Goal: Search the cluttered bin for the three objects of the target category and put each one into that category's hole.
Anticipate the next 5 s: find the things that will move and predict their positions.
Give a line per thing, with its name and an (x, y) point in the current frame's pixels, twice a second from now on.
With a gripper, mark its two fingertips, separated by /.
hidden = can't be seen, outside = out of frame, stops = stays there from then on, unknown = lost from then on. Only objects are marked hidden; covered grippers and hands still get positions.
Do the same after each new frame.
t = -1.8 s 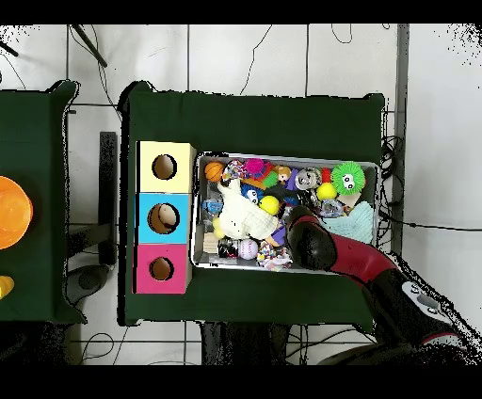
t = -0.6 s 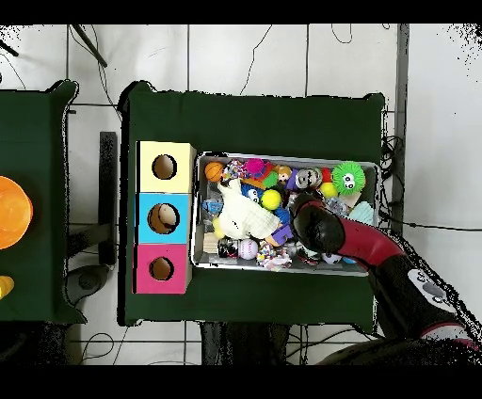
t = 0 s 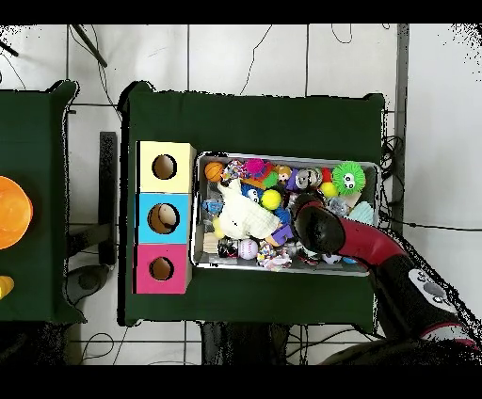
magenta and blue spiky toy: (256, 168) (256, 168) (256, 168) (256, 168) (256, 168) (256, 168) (252, 167) (246, 166) (248, 166) (252, 167) (255, 168)
gripper: (290, 192)/(302, 194) (293, 190)/(306, 193) (305, 191)/(318, 194) (311, 184)/(325, 187) (315, 180)/(329, 183) (306, 179)/(320, 182) (271, 177)/(285, 180) (249, 175)/(262, 180) (254, 177)/(267, 182) (267, 178)/(280, 183) (273, 179)/(285, 185)

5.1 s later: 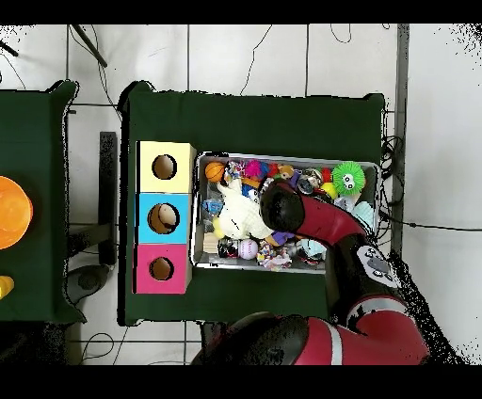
crushed silver can: (310, 181) (310, 181) (312, 180) (316, 179) stops
small doll with purple clothes: (288, 175) (288, 176) (290, 177) (294, 179) (298, 181) stops
magenta and blue spiky toy: (256, 169) (257, 169) (258, 170) (263, 173) (270, 176) stops
gripper: (273, 180)/(285, 185) (273, 182)/(286, 187) (278, 185)/(290, 190) (284, 187)/(296, 192) (294, 191)/(306, 196) (294, 192)/(306, 196) (294, 194)/(307, 197) (302, 196)/(302, 196) (306, 195)/(306, 195) (302, 191)/(315, 194) (302, 192)/(315, 195)

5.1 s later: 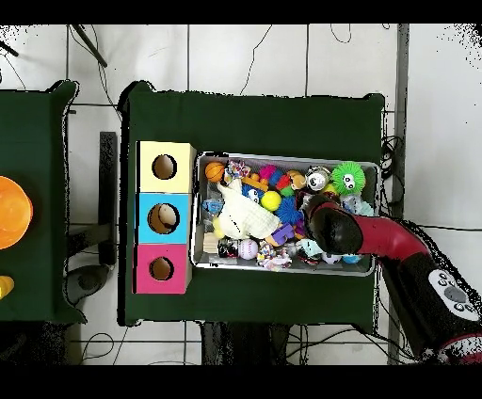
gripper: (302, 193)/(315, 195) (302, 196)/(315, 199) (315, 212)/(329, 217) (310, 215)/(324, 219) (298, 216)/(312, 219) (300, 214)/(314, 217) (312, 194)/(325, 197) (307, 183)/(321, 186) (303, 181)/(317, 184) (301, 180)/(315, 182) (309, 181)/(323, 183)

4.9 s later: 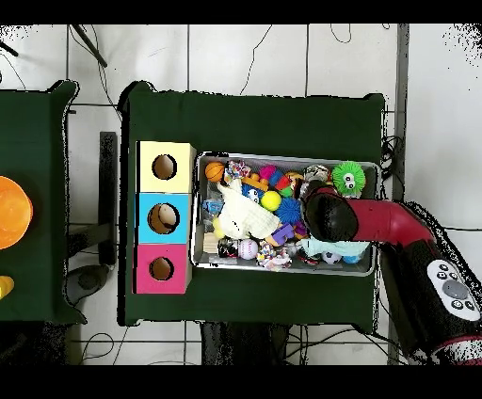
gripper: (304, 180)/(318, 183) (311, 183)/(325, 185) (315, 184)/(329, 186) (316, 184)/(330, 186) (317, 184)/(331, 186) (321, 183)/(336, 186) (322, 183)/(336, 187) (322, 185)/(337, 189) (318, 188)/(332, 193) (303, 193)/(317, 198) (276, 187)/(289, 192)

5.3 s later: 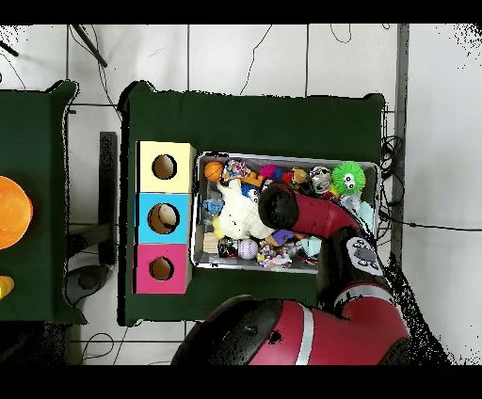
gripper: (275, 182)/(287, 187) (276, 183)/(288, 188) (276, 184)/(289, 188) (277, 186)/(289, 190) (279, 182)/(292, 187) (279, 184)/(292, 188) (281, 186)/(294, 191) (292, 182)/(306, 186) (307, 180)/(321, 185) stops

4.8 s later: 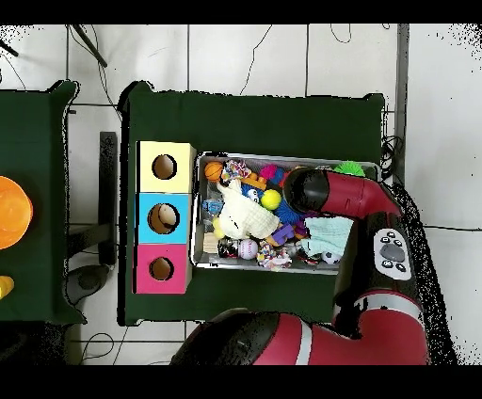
gripper: (309, 182)/(323, 186) (308, 182)/(322, 186) (305, 182)/(319, 187) (301, 181)/(315, 185) (297, 176)/(311, 180) (296, 175)/(310, 178) (303, 177)/(303, 177) (302, 177)/(303, 177) (301, 179)/(302, 179) (306, 187)/(307, 188) (283, 178)/(284, 178)

